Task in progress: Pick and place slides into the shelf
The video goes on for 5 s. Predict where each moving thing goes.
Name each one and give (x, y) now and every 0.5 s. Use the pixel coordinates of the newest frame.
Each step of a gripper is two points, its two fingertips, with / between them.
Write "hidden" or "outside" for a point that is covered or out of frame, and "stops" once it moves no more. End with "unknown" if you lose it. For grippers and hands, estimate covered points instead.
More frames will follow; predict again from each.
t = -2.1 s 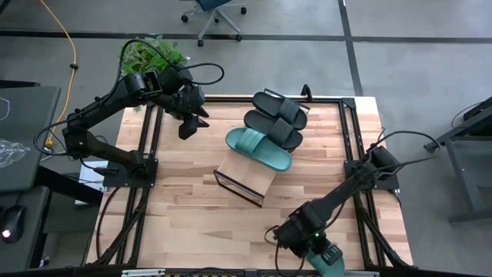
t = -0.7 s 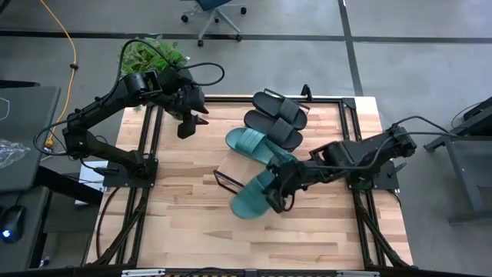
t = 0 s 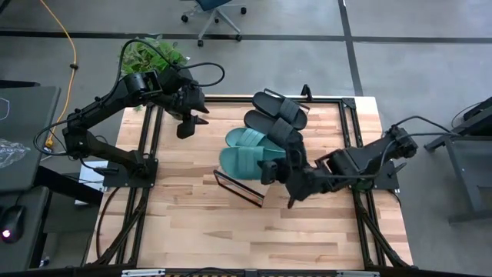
teal slide sandal: (254, 163) (265, 165) (260, 169) (253, 169) (248, 164) (243, 165) stops
robot's right gripper: (259, 163)/(259, 163) (269, 162)/(269, 162) (265, 167)/(265, 167) (252, 166)/(252, 166) (249, 162)/(249, 162) (244, 163)/(244, 163) (244, 163)/(244, 163) (245, 162)/(245, 162) (245, 161)/(245, 161) (240, 162)/(243, 164) (240, 162)/(244, 164)

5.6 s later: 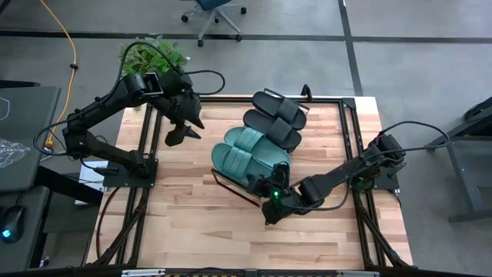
robot's left gripper: (203, 129)/(200, 137) (210, 142)/(206, 151) (220, 154)/(217, 163) (217, 150)/(215, 160) (221, 146)/(220, 156) (227, 133)/(226, 143) (229, 132)/(228, 142) (226, 138)/(224, 147) (227, 140)/(225, 149) stops
robot's right gripper: (247, 174)/(251, 175) (253, 177)/(258, 175) (276, 169)/(281, 167) stops

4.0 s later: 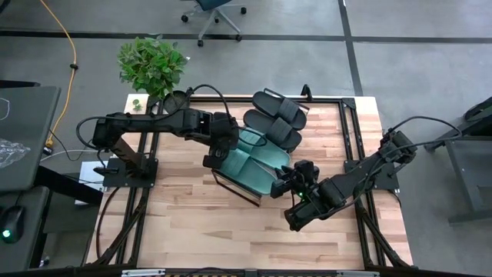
robot's left gripper: (227, 140)/(225, 149) (227, 141)/(225, 150) (226, 143)/(224, 152) (226, 143)/(224, 152) (223, 142)/(220, 151) (219, 140)/(217, 149) (220, 140)/(217, 149) (221, 139)/(218, 148) (220, 141)/(217, 149) (215, 140)/(213, 149) (214, 136)/(212, 145)

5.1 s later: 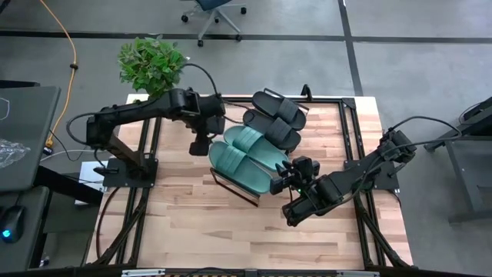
robot's left gripper: (213, 133)/(211, 142) (220, 132)/(219, 140) (219, 135)/(219, 136) (218, 137)/(218, 137) (216, 147)/(216, 147) (215, 147)/(215, 147) (216, 145)/(216, 145) (199, 115)/(199, 115) (176, 124)/(176, 124) (186, 146)/(186, 147) (185, 154)/(185, 154)
robot's right gripper: (276, 164)/(282, 162) (283, 156)/(289, 154) (295, 144)/(301, 140) (298, 130)/(304, 129) (300, 128)/(306, 127) (300, 127)/(306, 126) (300, 125)/(307, 123) (326, 120)/(328, 119) (322, 142)/(322, 142) (300, 170)/(300, 170) (269, 163)/(269, 163)

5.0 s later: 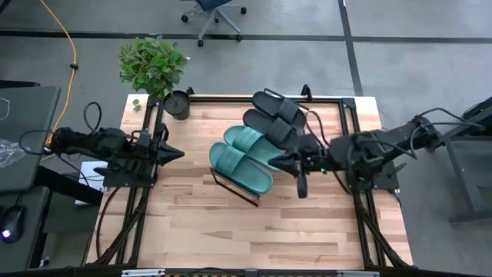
robot's left gripper: (185, 154)/(185, 154) (186, 156)/(186, 156) (181, 154)/(181, 154) (180, 157)/(180, 157) (181, 159)/(181, 159) (180, 162)/(180, 162) (181, 154)/(181, 154) (182, 153)/(182, 153) (188, 158)/(188, 158) (192, 159)/(192, 159) (193, 163)/(193, 163)
robot's right gripper: (269, 163)/(269, 163) (245, 154)/(245, 154) (296, 148)/(296, 148) (306, 153)/(306, 153) (306, 142)/(306, 142) (305, 138)/(305, 138) (301, 146)/(301, 146) (300, 151)/(300, 151) (299, 155)/(299, 155) (300, 157)/(300, 157) (300, 160)/(300, 160)

